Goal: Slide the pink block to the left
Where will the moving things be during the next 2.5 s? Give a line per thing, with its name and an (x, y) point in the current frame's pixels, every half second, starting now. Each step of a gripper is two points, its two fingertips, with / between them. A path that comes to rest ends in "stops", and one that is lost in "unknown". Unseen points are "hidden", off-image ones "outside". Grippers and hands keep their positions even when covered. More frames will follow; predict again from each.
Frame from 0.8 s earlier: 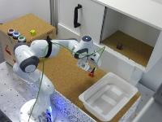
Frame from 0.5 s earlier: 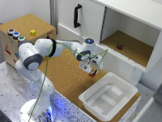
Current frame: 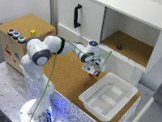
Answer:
pinkish-red block: (91, 74) (91, 74) (90, 73) (88, 72) (85, 70) (82, 68)
gripper: (98, 71)/(92, 69) (95, 72)/(95, 72) (94, 72)/(94, 72) (91, 70)/(91, 70) (89, 68)/(89, 68) (84, 66)/(84, 66)

